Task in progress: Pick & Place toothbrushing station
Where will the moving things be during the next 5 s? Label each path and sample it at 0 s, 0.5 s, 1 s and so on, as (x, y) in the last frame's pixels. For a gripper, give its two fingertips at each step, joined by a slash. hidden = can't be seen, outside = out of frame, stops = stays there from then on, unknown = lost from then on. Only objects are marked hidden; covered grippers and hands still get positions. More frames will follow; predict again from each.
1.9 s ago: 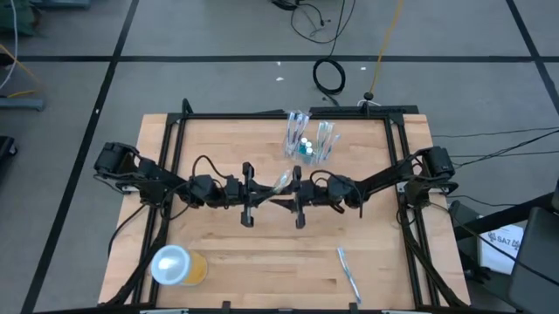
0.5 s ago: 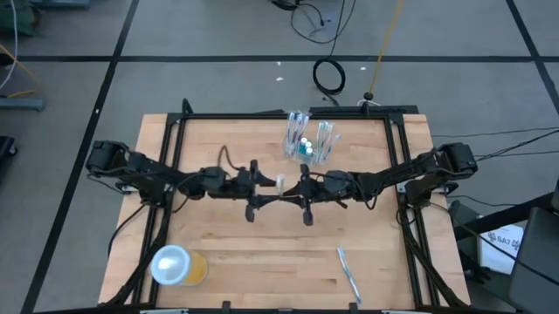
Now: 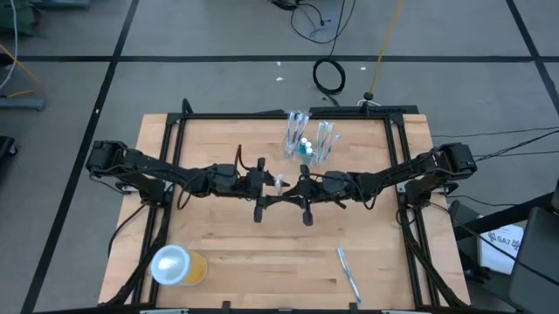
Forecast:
wrapped toothbrush: (279, 186) (279, 182) (275, 160) (275, 143) (281, 134) (280, 131) (279, 131) stops
robot's left gripper: (290, 186)/(290, 197) (289, 191)/(289, 192) (286, 173)/(286, 174) (285, 135)/(285, 136) (290, 125)/(290, 125) (289, 130)/(290, 130) (286, 134)/(288, 136) (283, 135)/(285, 139) stops
robot's right gripper: (280, 197)/(280, 196) (280, 197)/(280, 196) (291, 188)/(293, 181) (312, 193)/(314, 186) (314, 200)/(315, 194) stops

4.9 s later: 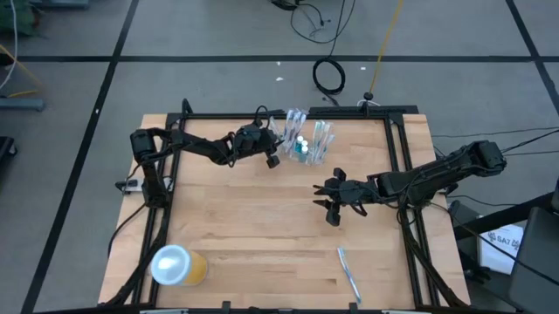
robot's left gripper: (282, 137)/(284, 141) (282, 140)/(283, 144) (278, 131)/(282, 139) (279, 130)/(284, 140) (283, 132)/(283, 133) (283, 135)/(284, 136) (280, 134)/(284, 141) (275, 129)/(279, 141) (257, 128)/(263, 141) (254, 138)/(257, 153) (262, 152)/(264, 168)
robot's right gripper: (314, 200)/(315, 194) (312, 197)/(313, 190) (309, 192)/(310, 185) (307, 184)/(308, 177) (307, 182)/(308, 176) (307, 182)/(308, 175) (307, 182)/(308, 176) (307, 182)/(308, 176) (307, 182)/(308, 175) (306, 189)/(307, 183) (305, 198)/(306, 192)

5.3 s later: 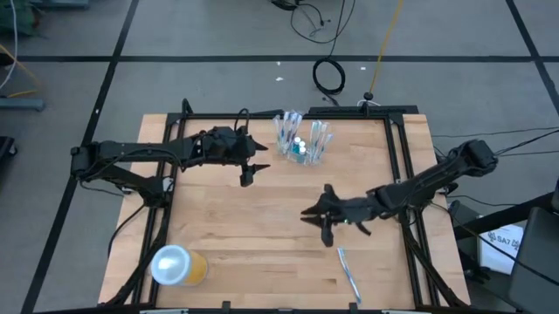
wrapped toothbrush: (348, 275) (348, 275) (348, 275) (348, 275) (349, 272) (351, 270) (350, 266) (347, 259) (343, 253) (327, 220) (304, 175)
robot's left gripper: (268, 149)/(270, 165) (269, 147)/(271, 163) (269, 147)/(271, 163) (269, 149)/(271, 165) (269, 153)/(270, 169) (269, 155)/(270, 171) (269, 155)/(270, 171) (269, 155)/(270, 171) (269, 155)/(271, 171) (266, 163)/(266, 181) (258, 166)/(257, 183)
robot's right gripper: (302, 215)/(302, 211) (308, 274)/(309, 271) (340, 279)/(343, 275) (341, 267)/(346, 261) (341, 269)/(345, 263) (345, 263)/(349, 257) (345, 260)/(349, 254) (340, 257)/(344, 251) (339, 251)/(339, 250) (311, 232)/(311, 232) (286, 181)/(286, 180)

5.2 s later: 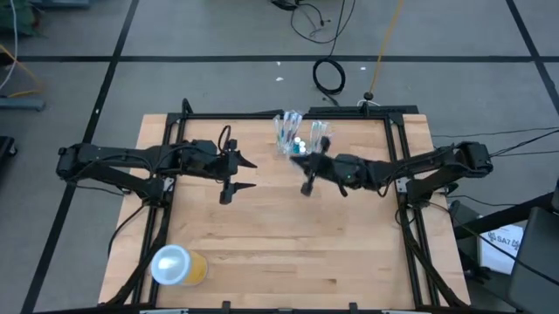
wrapped toothbrush: (297, 160) (314, 136) (324, 135) (323, 142) (323, 144) stops
robot's left gripper: (257, 167)/(256, 184) (249, 169)/(249, 186) (248, 172)/(248, 189) (254, 165)/(254, 183) (253, 156)/(255, 174) (252, 157)/(253, 175) (232, 152)/(234, 169) (203, 147)/(205, 165) (195, 152)/(198, 169) (201, 160)/(202, 177) (216, 168)/(217, 185)
robot's right gripper: (290, 160)/(290, 160) (307, 132)/(307, 132) (323, 133)/(323, 133) (322, 141)/(322, 141) (322, 147)/(322, 147) (318, 147)/(323, 143) (327, 148)/(332, 142) (343, 190)/(342, 184) (366, 196)/(364, 190) (369, 197)/(367, 191) (362, 202)/(360, 196)

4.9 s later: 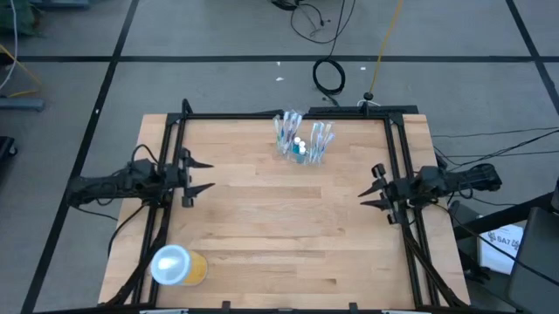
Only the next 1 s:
robot's right gripper: (362, 202)/(360, 197) (356, 204)/(355, 198) (352, 197)/(352, 191)

